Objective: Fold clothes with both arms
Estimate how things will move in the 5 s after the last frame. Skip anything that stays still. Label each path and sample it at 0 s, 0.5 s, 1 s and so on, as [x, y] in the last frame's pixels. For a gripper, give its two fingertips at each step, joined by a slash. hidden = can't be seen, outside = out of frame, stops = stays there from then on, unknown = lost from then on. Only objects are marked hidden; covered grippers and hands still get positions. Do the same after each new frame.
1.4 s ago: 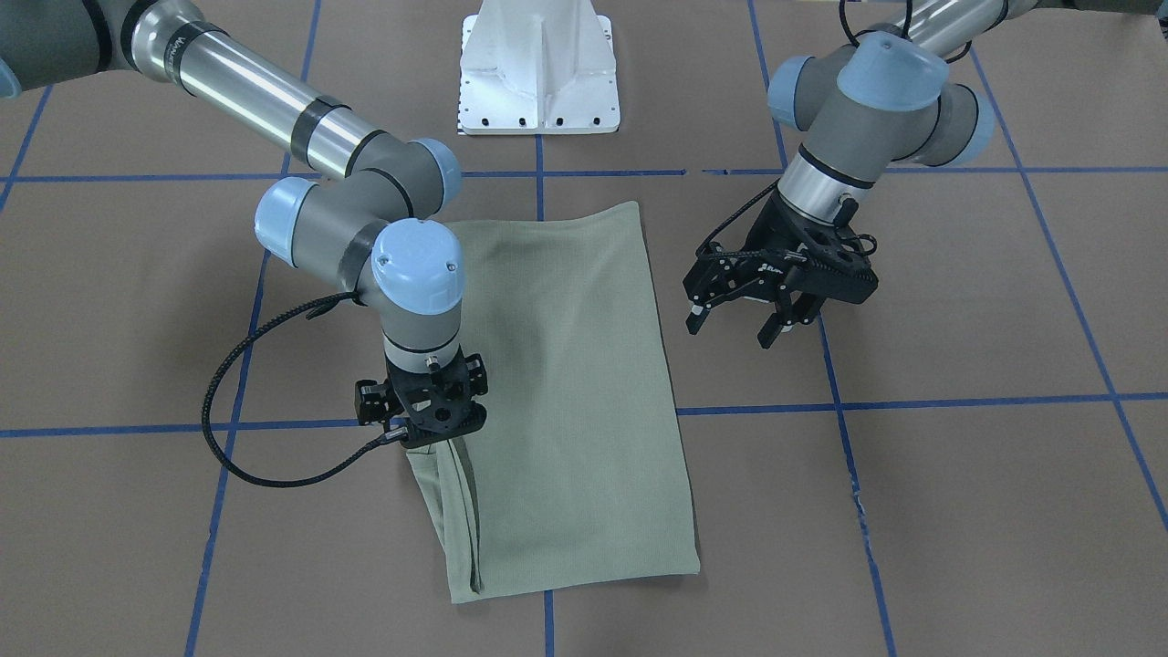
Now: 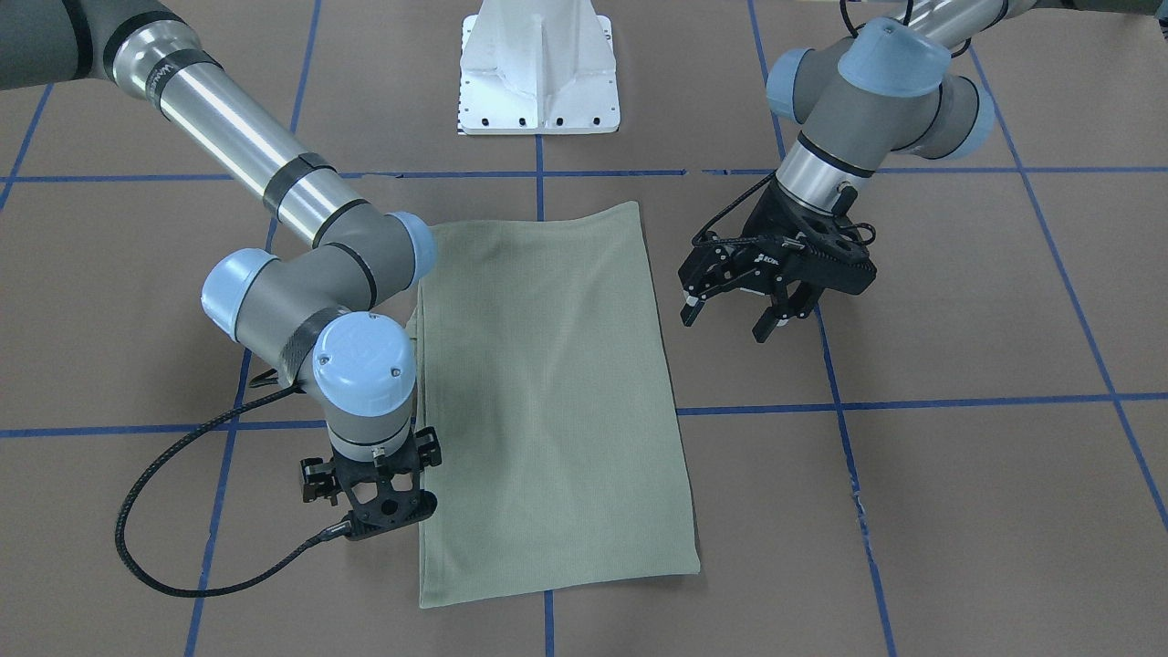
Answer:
robot's left gripper: [753, 338]/[686, 323] [746, 329]/[680, 312] [752, 323]/[688, 307] [758, 300]/[698, 290] [700, 254]/[648, 258] [638, 210]/[590, 225] [641, 207]/[597, 224] [651, 209]/[609, 227] [643, 211]/[609, 225] [635, 211]/[605, 224] [628, 215]/[609, 223]
robot's right gripper: [411, 476]/[339, 497] [411, 478]/[336, 501] [418, 458]/[340, 483] [400, 368]/[324, 391] [393, 275]/[318, 291] [383, 259]/[310, 271] stops

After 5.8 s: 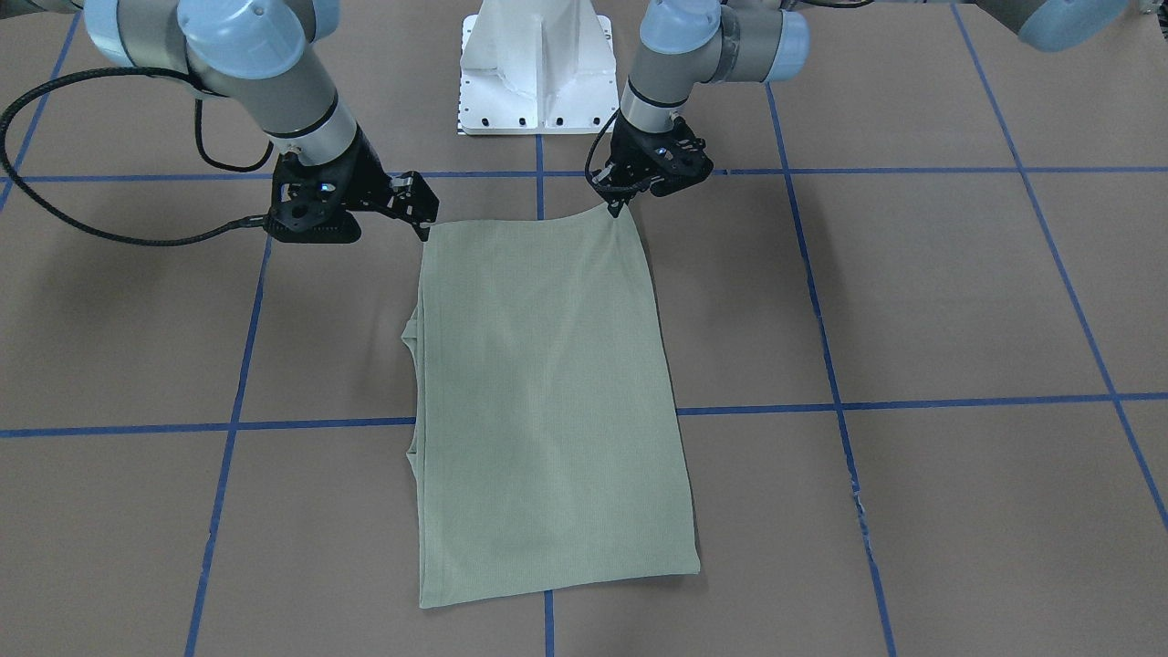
sage green shirt: [546, 405] [546, 405] [546, 405] [546, 405] [546, 405] [546, 405] [546, 404] [546, 399] [547, 380] [549, 337] [552, 308]
robot's left gripper: [615, 212]/[614, 213] [611, 205]/[609, 206] [609, 204]/[607, 204] [608, 203]/[606, 204] [608, 203]/[606, 204] [608, 204]/[606, 204] [609, 204]/[607, 204] [609, 204]/[607, 205] [608, 202]/[606, 203] [604, 155]/[602, 155] [610, 104]/[608, 105]
robot's right gripper: [426, 235]/[359, 234] [473, 208]/[416, 193] [487, 208]/[439, 183] [489, 230]/[443, 203] [494, 246]/[450, 219] [492, 247]/[448, 219] [485, 248]/[445, 221] [478, 241]/[458, 228] [474, 226]/[472, 224] [480, 197]/[478, 195] [486, 137]/[484, 136]

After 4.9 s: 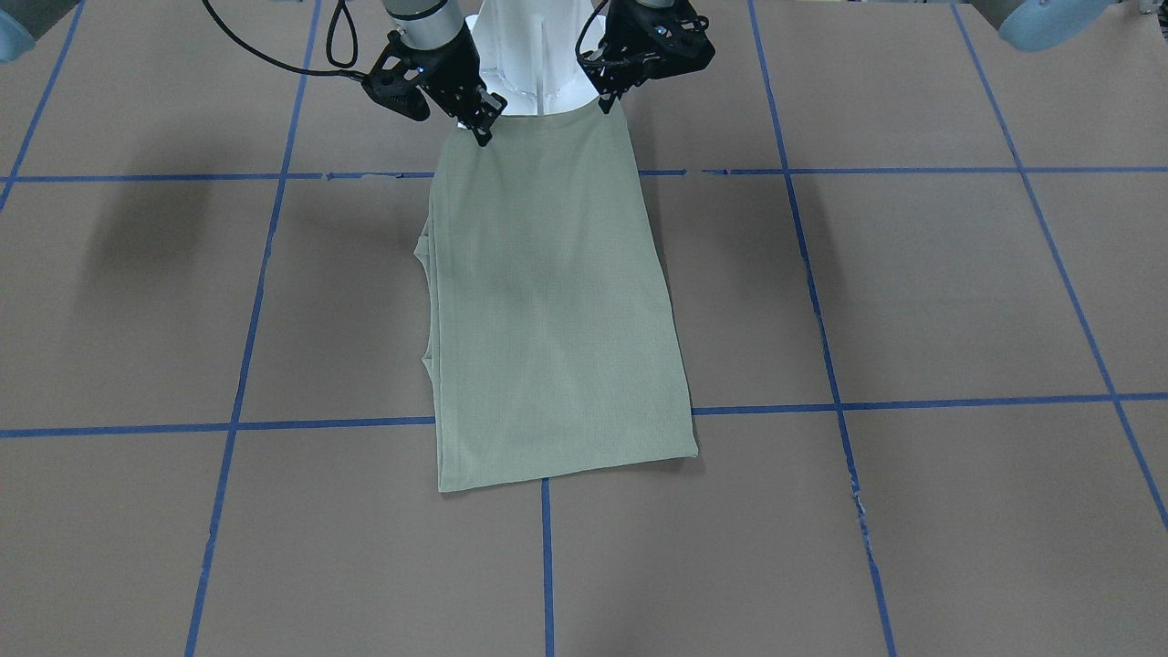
sage green shirt: [551, 303] [553, 328] [556, 352] [557, 366] [557, 371] stops
robot's left gripper: [608, 109]/[606, 110] [619, 138]/[617, 138] [629, 225]/[627, 226] [645, 280]/[643, 281] [645, 331]/[642, 332] [677, 414]/[662, 423] [772, 466]/[718, 500] [884, 461]/[819, 480] [1111, 436]/[1026, 432] outside outside
robot's right gripper: [486, 143]/[483, 142] [475, 174]/[473, 172] [483, 251]/[481, 250] [498, 322]/[496, 320] [506, 371]/[503, 370] [498, 429]/[481, 414] [482, 486]/[437, 447] [362, 510]/[298, 477] [58, 488]/outside outside outside

